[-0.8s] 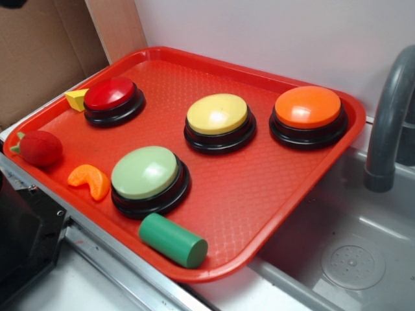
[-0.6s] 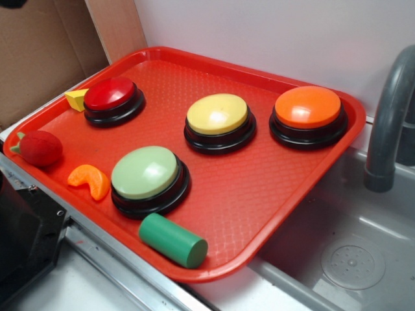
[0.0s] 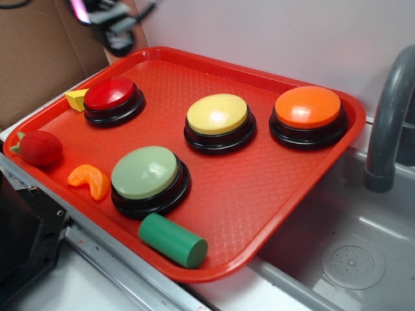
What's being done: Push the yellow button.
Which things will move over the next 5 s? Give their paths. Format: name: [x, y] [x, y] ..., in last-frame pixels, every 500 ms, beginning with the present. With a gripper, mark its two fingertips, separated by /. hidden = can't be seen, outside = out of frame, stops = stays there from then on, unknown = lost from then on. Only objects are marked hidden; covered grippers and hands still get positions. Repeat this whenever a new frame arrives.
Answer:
robot's right gripper: [96, 31]/[121, 54] [182, 80]/[217, 101] [200, 100]/[238, 121] [195, 110]/[232, 132] [163, 57]/[203, 79] [188, 79]/[226, 101] [193, 116]/[232, 134] [192, 110]/[228, 131] [164, 75]/[200, 96] [155, 54]/[189, 76] [149, 49]/[184, 71]

